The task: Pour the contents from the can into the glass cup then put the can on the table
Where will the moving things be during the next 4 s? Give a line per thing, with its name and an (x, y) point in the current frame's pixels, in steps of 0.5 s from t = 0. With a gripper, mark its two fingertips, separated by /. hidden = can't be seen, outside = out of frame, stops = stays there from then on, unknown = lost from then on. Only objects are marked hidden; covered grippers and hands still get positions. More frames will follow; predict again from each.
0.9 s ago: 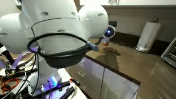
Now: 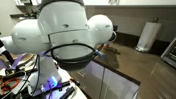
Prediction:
gripper: (106, 36)/(110, 37) (107, 38)/(111, 38) (107, 38)/(111, 39) (107, 37)/(111, 38) (105, 36)/(112, 37) (102, 35)/(110, 36) (99, 35)/(107, 34) (95, 35)/(103, 35) (94, 38)/(102, 38)

